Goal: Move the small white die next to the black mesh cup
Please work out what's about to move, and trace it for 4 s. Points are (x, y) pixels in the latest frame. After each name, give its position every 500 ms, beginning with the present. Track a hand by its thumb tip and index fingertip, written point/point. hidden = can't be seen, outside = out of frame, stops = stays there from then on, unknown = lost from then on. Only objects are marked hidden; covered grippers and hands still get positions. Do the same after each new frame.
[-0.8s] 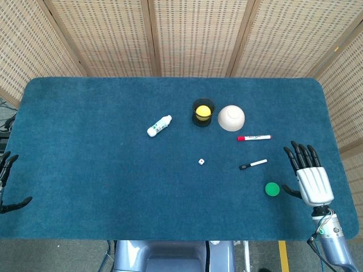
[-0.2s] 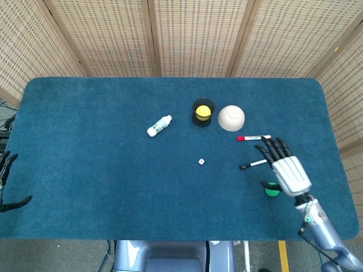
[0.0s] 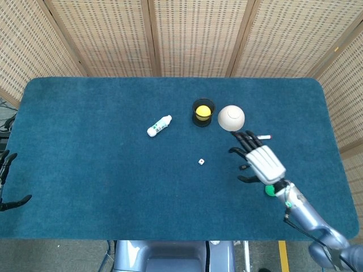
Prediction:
small white die: (201, 162) (201, 162) (201, 162) (201, 162) (201, 162) (201, 162) (206, 154) (209, 146) (207, 142)
right robot hand: (238, 177)/(229, 151) (216, 170)/(208, 153) (202, 165)/(196, 155) (202, 165)/(196, 156) (202, 165)/(197, 158) (201, 165)/(197, 159) (207, 158)/(202, 151) (213, 152)/(204, 136) (216, 150)/(201, 123)

